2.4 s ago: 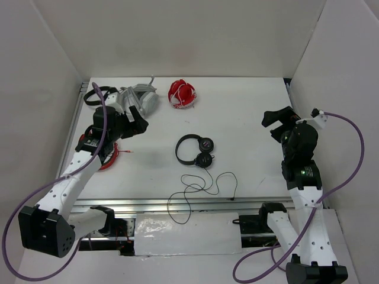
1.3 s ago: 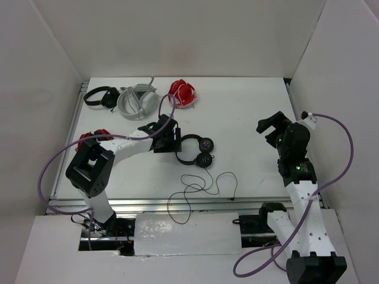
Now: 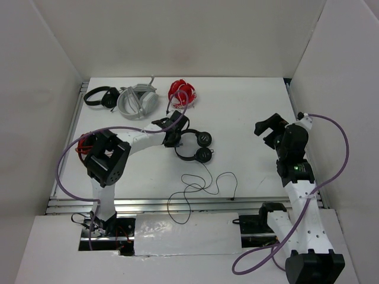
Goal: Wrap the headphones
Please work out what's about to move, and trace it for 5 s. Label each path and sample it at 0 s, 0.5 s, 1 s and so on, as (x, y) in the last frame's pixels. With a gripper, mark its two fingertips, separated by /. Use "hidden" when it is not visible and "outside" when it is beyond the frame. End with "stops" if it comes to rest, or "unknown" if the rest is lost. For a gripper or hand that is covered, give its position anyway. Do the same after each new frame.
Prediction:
black wired headphones: (195, 146) (178, 109) (159, 71) (141, 33) (116, 36) (100, 46) (92, 49) (114, 55) (145, 53) (148, 37) (146, 40)
robot's left gripper: (175, 145)/(175, 145) (158, 87)/(158, 87) (135, 41)/(135, 41) (112, 38)/(113, 38) (91, 46)/(91, 46) (69, 60)/(69, 60) (69, 64)/(69, 64) (90, 67)/(90, 67) (128, 62)/(128, 62) (126, 39)/(126, 39) (117, 37)/(117, 37)
robot's right gripper: (258, 123)/(273, 134) (221, 128)/(238, 127) (190, 141)/(205, 134) (176, 152)/(186, 148) (203, 130)/(203, 130) (279, 123)/(279, 123) (294, 84)/(295, 84) (251, 120)/(264, 126) (216, 127)/(232, 118) (189, 132)/(199, 119) (187, 147)/(187, 147)

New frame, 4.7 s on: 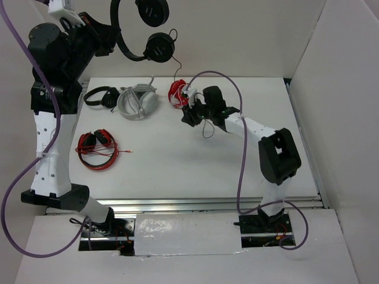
black wired headphones: (145, 30) (148, 47) (154, 71) (186, 125) (198, 134) (198, 138) (197, 138) (199, 133) (188, 89) (170, 80) (167, 84)
robot's left gripper: (119, 27)/(119, 27) (116, 42)/(116, 42) (130, 77)/(130, 77) (165, 118)/(165, 118) (183, 122)/(183, 122) (180, 126)/(180, 126) (179, 128)/(179, 129) (182, 123)/(182, 123) (169, 83)/(169, 83) (145, 82)/(146, 82) (142, 91)/(142, 91)
robot's right gripper: (182, 121)/(186, 115) (185, 157)/(185, 157) (187, 156)/(187, 156) (204, 105)/(204, 105) (220, 84)/(220, 84) (237, 73)/(237, 73) (238, 74)/(238, 74) (227, 82)/(227, 82) (193, 99)/(193, 99) (170, 130)/(170, 130) (174, 124)/(174, 124)

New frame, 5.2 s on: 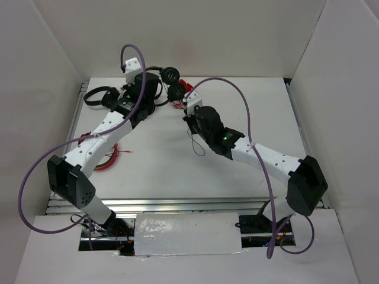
black wired headphones: (166, 86) (174, 98) (179, 107) (183, 110) (182, 64) (181, 57) (179, 51) (172, 44) (164, 37) (156, 47) (150, 71)
robot's left gripper: (140, 91)/(140, 91) (145, 102)/(146, 102) (156, 120)/(156, 120) (159, 108)/(159, 108) (155, 54)/(155, 54) (155, 44)/(155, 44) (151, 49)/(151, 49) (149, 47)/(150, 47) (139, 42)/(139, 41) (127, 62)/(127, 62) (120, 80)/(121, 80)
robot's right gripper: (190, 117)/(190, 117) (200, 98)/(206, 97) (210, 76)/(221, 76) (220, 100)/(242, 97) (211, 125)/(227, 114) (191, 121)/(203, 108) (198, 135)/(210, 123) (183, 140)/(194, 126) (184, 155)/(184, 155) (187, 172)/(187, 172) (219, 125)/(219, 125)

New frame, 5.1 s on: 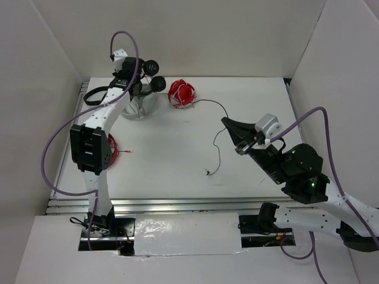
black wired headphones: (149, 77) (175, 114) (191, 141) (189, 146) (184, 130) (161, 85) (147, 71) (159, 93) (178, 116) (192, 135) (195, 139)
robot's left gripper: (126, 84)/(126, 84) (149, 109)/(149, 109) (175, 135)/(176, 135) (171, 133)/(171, 133) (170, 126)/(170, 126) (142, 81)/(142, 81) (123, 81)/(123, 80) (133, 99)/(133, 99) (155, 117)/(155, 117) (171, 130)/(172, 130) (176, 129)/(176, 129)
robot's right gripper: (220, 117)/(220, 117) (247, 52)/(247, 52) (246, 30)/(246, 30) (253, 55)/(253, 55) (228, 86)/(228, 86) (197, 124)/(197, 124) (176, 149)/(176, 149) (190, 125)/(190, 125) (198, 107)/(198, 107) (209, 94)/(209, 94) (208, 104)/(208, 104)

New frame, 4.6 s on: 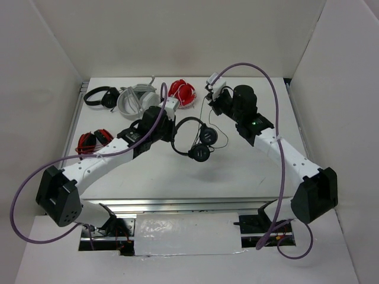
black wired headphones: (195, 140) (195, 139) (196, 134) (198, 123) (198, 101) (186, 66) (169, 50) (155, 54) (158, 84) (181, 125) (198, 146)
robot's left gripper: (175, 131)/(176, 131) (175, 130)/(176, 130) (176, 127)/(176, 127) (178, 121)/(178, 121) (178, 93)/(178, 93) (160, 53)/(160, 53) (141, 47)/(141, 47) (128, 57)/(128, 57) (128, 86)/(128, 86) (161, 126)/(161, 126) (178, 138)/(178, 138)
robot's right gripper: (207, 96)/(207, 96) (209, 105)/(209, 105) (221, 105)/(221, 105) (209, 119)/(213, 114) (194, 121)/(201, 111) (180, 129)/(185, 124) (181, 147)/(181, 147) (178, 165)/(178, 165) (192, 143)/(192, 143) (203, 96)/(203, 96) (209, 79)/(209, 79)

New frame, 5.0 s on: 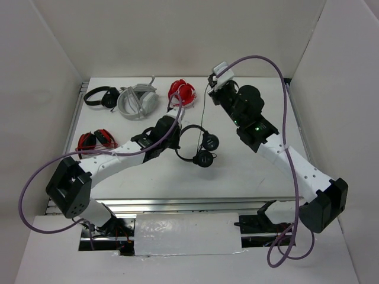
black wired headphones: (198, 146) (199, 143) (196, 137) (180, 105) (180, 105) (184, 118) (194, 138) (197, 153) (197, 158) stops
robot's left gripper: (178, 138)/(178, 138) (180, 133)/(180, 133) (178, 127)/(178, 127) (161, 107)/(161, 107) (158, 111)/(158, 111) (159, 119)/(159, 119) (173, 135)/(173, 135) (179, 146)/(179, 146) (180, 150)/(180, 150) stops
robot's right gripper: (209, 78)/(209, 78) (216, 98)/(216, 98) (208, 117)/(208, 117) (188, 148)/(188, 148) (176, 145)/(176, 145) (188, 144)/(188, 144) (192, 156)/(192, 156) (197, 160)/(198, 159) (202, 161)/(203, 161) (204, 154)/(206, 153) (193, 177)/(201, 167)

